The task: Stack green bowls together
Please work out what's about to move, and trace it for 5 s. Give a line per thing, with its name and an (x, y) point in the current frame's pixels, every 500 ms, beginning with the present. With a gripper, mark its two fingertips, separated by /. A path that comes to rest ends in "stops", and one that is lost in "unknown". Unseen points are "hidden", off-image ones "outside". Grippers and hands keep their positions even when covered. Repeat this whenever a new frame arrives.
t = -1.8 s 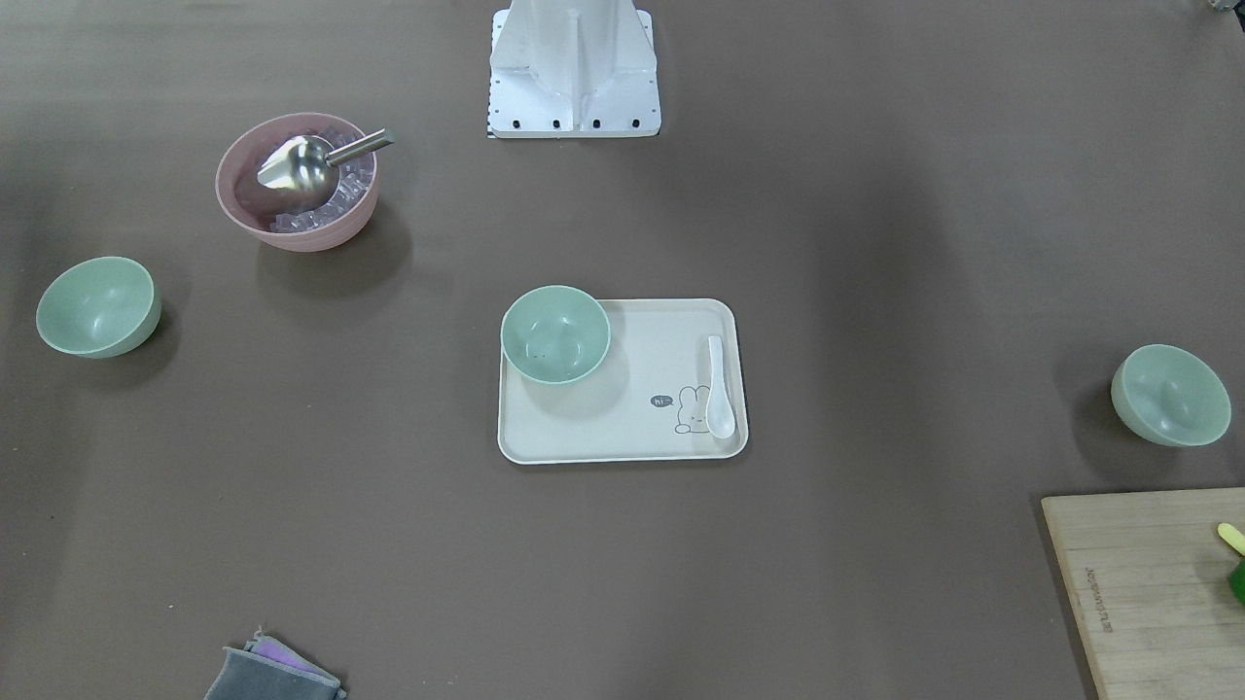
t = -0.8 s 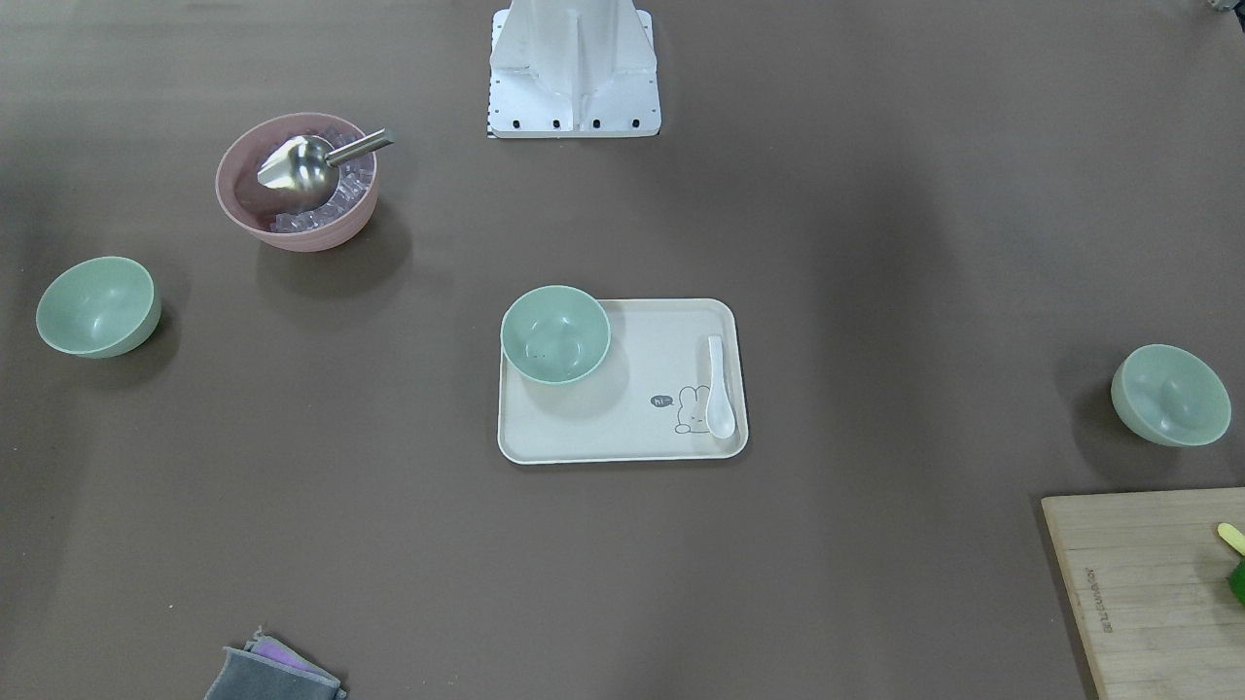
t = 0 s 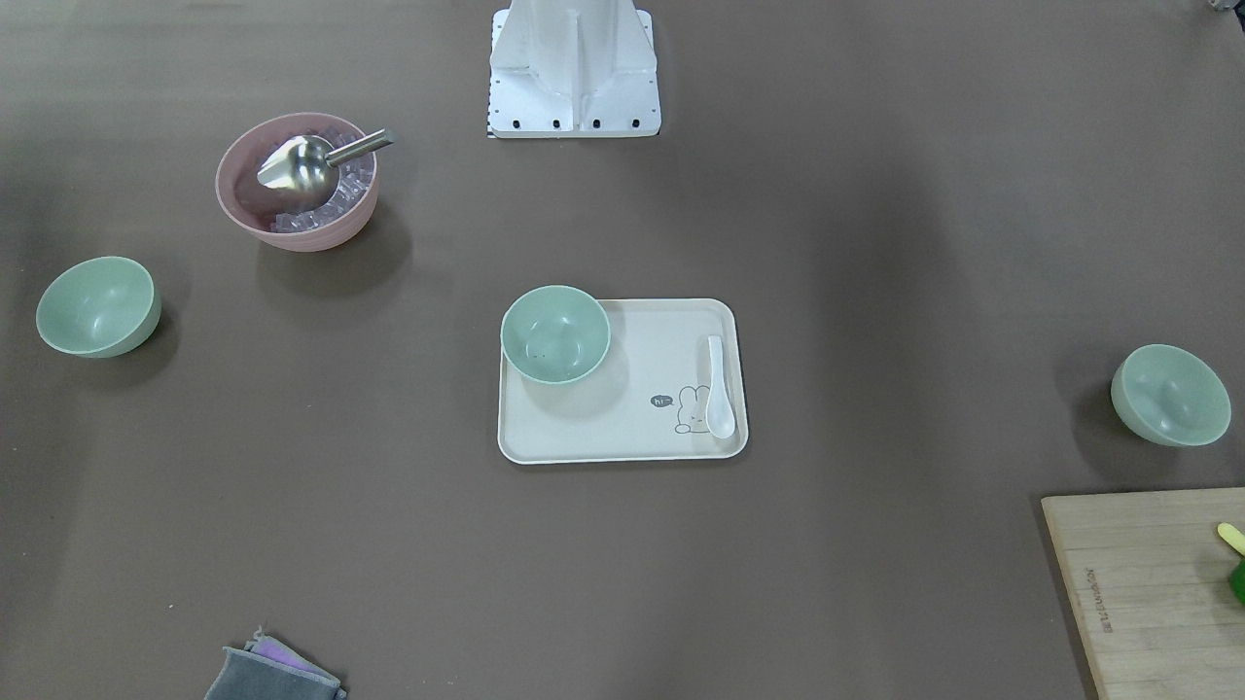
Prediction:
robot's right gripper: outside outside outside outside outside outside outside outside outside (18, 327)/outside (59, 308)/outside

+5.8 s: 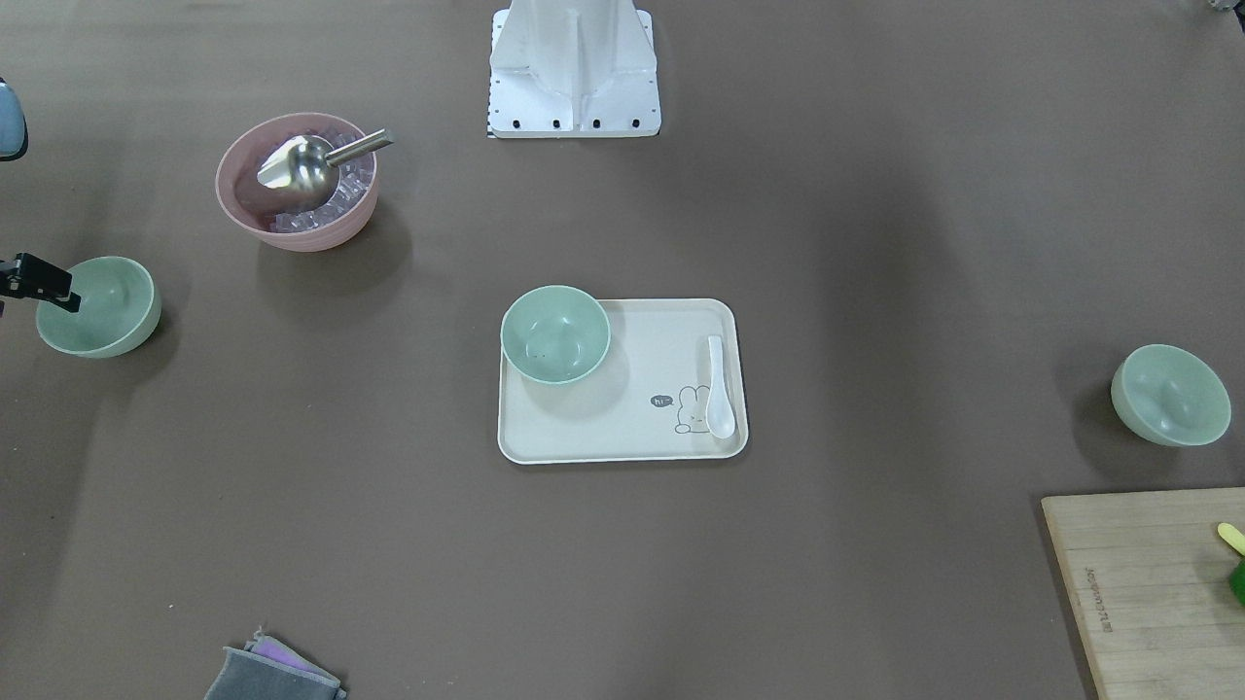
robot's left gripper: outside outside outside outside outside outside outside outside outside outside outside/(1232, 388)
robot's right gripper: (77, 307)/(8, 313) (80, 309)/(17, 314) (71, 313)/(34, 315) (63, 314)/(43, 316) (59, 314)/(47, 315) (58, 313)/(48, 314) (53, 311)/(49, 311) (35, 301)/(32, 301) (22, 302)/(19, 303) (26, 309)/(23, 309) (32, 311)/(28, 312)

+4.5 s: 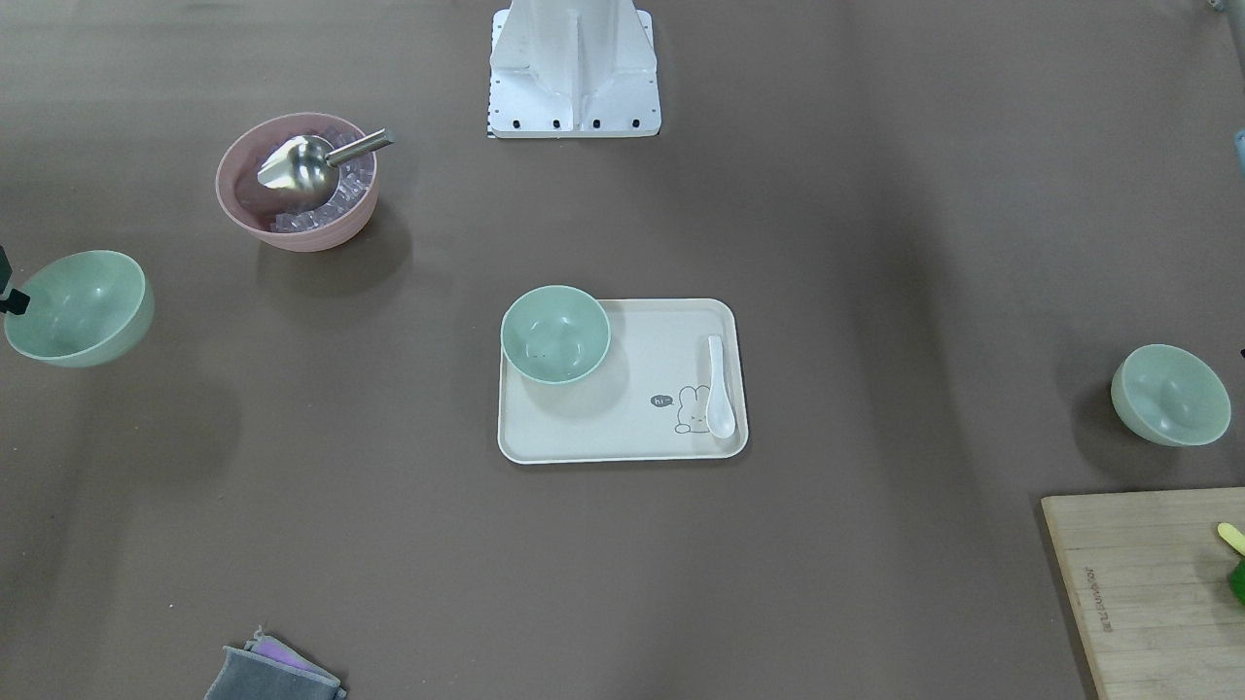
robot's left gripper: outside outside/(1233, 388) outside/(1217, 390) outside/(1204, 388) outside/(1196, 385) (1240, 385)/(1199, 385) (1228, 386)/(1206, 386) (1220, 386)/(1213, 386) (1217, 387)/(1213, 387) (1214, 391)/(1211, 391) (1204, 393)/(1201, 393)

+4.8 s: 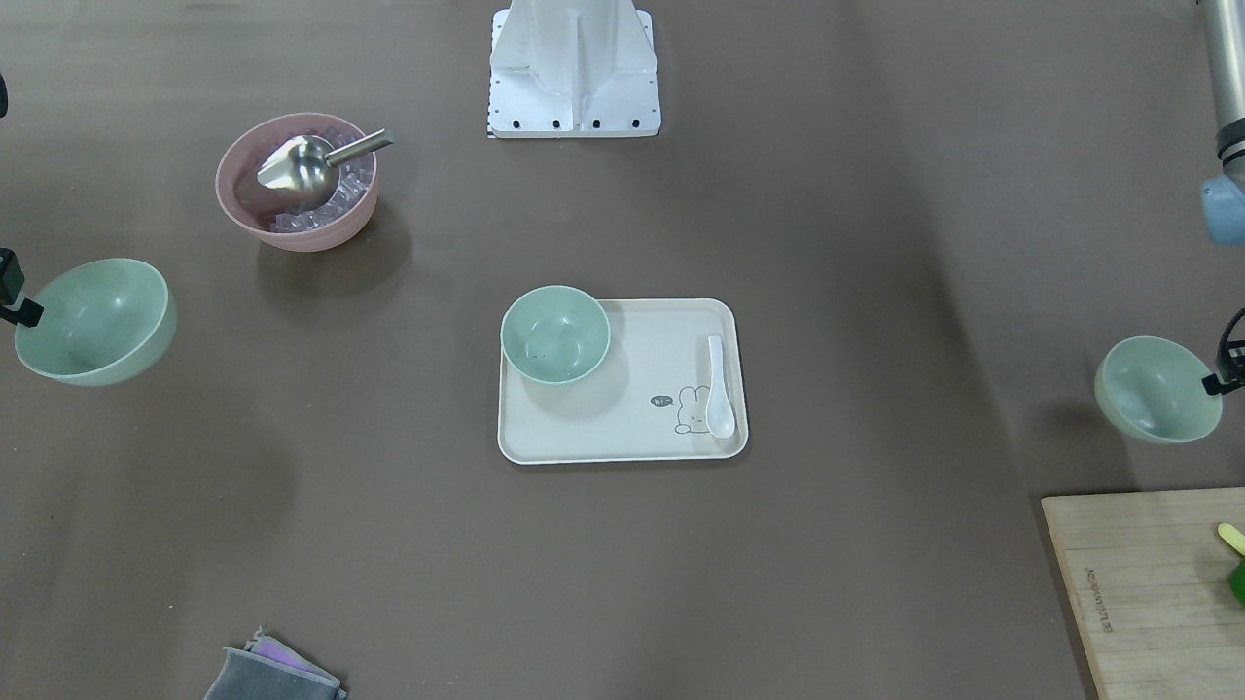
light green bowl: (95, 323) (92, 325) (90, 326) (91, 327) (100, 327) (120, 329) (139, 330) stops
light green bowl: (1157, 389) (1140, 406) (1015, 406) (876, 401) (751, 379) (663, 355) (574, 331) (555, 323) stops
robot's left gripper: (1207, 389)/(1204, 389) (1194, 397)/(1191, 398) (1073, 392)/(1070, 393) (925, 377)/(922, 378) (800, 357)/(797, 358) (671, 331)/(667, 332) (613, 309)/(610, 310) (596, 295)/(593, 296) stops
robot's right gripper: (39, 320)/(35, 320) (35, 321)/(32, 321) (34, 321)/(30, 321) (35, 322)/(32, 322) (44, 321)/(40, 321) (57, 321)/(54, 321) (85, 323)/(81, 323) stops

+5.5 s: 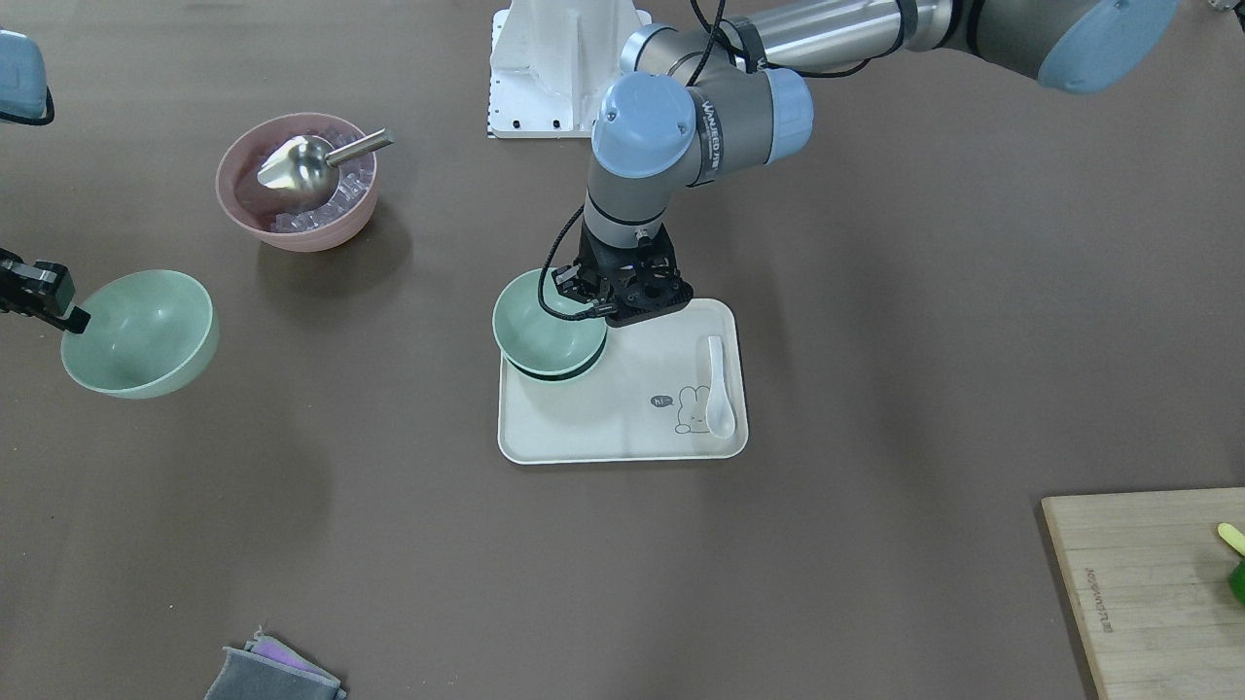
light green bowl: (140, 334) (139, 334) (139, 334) (138, 334) (137, 334) (137, 334) (136, 334) (136, 334) (136, 334) (145, 332) (174, 326)
robot's left gripper: (600, 303)/(597, 304) (599, 305)/(596, 306) (603, 307)/(600, 308) (604, 310)/(601, 311) (605, 311)/(602, 312) (604, 310)/(600, 311) (603, 312)/(600, 313) (603, 313)/(600, 314) (603, 313)/(599, 314) (621, 304)/(580, 313) (674, 290)/(605, 305)

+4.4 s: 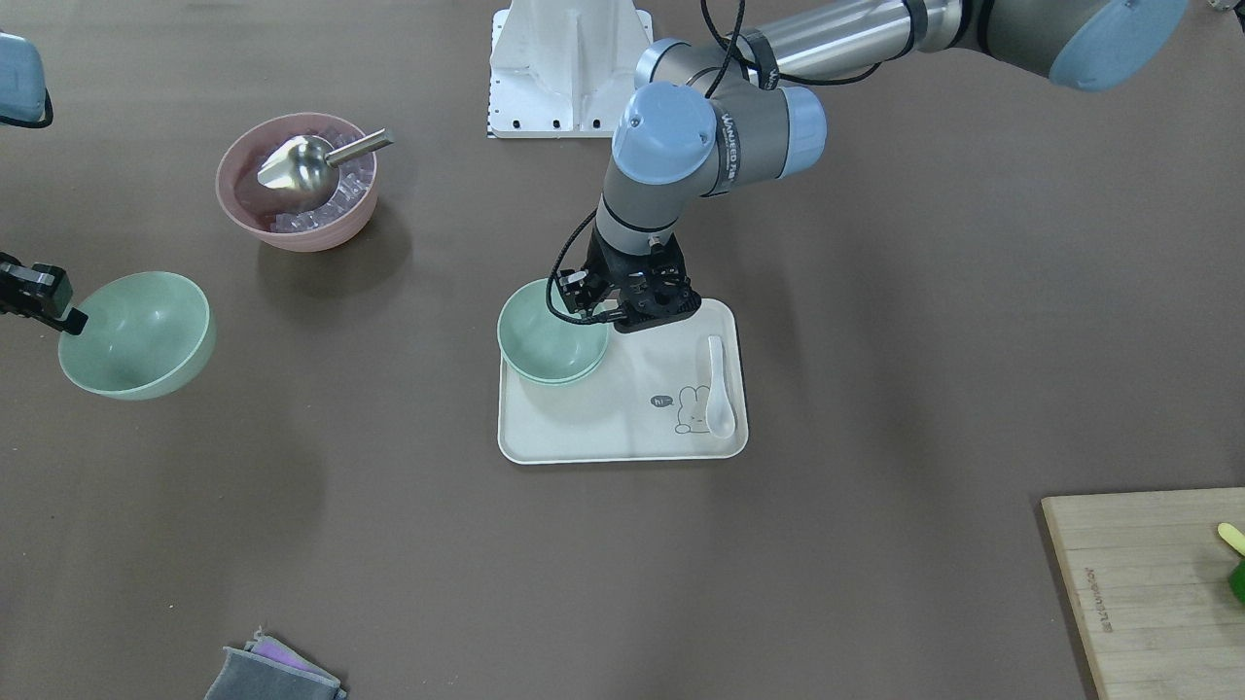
light green bowl: (136, 334) (166, 328) (195, 321) (300, 308) (426, 297) (486, 312) (527, 321) (537, 321) (546, 321) stops
robot's left gripper: (612, 309)/(588, 314) (655, 291)/(586, 306) (742, 300)/(672, 312) (870, 322)/(796, 328) (953, 340)/(877, 345) (961, 342)/(885, 348) stops
robot's right gripper: (82, 327)/(79, 327) (88, 325)/(84, 325) (122, 314)/(118, 314) (251, 296)/(247, 296) (371, 290)/(367, 290) (454, 315)/(450, 315) (478, 314)/(474, 314) (490, 311)/(487, 311) (498, 319)/(495, 319) stops

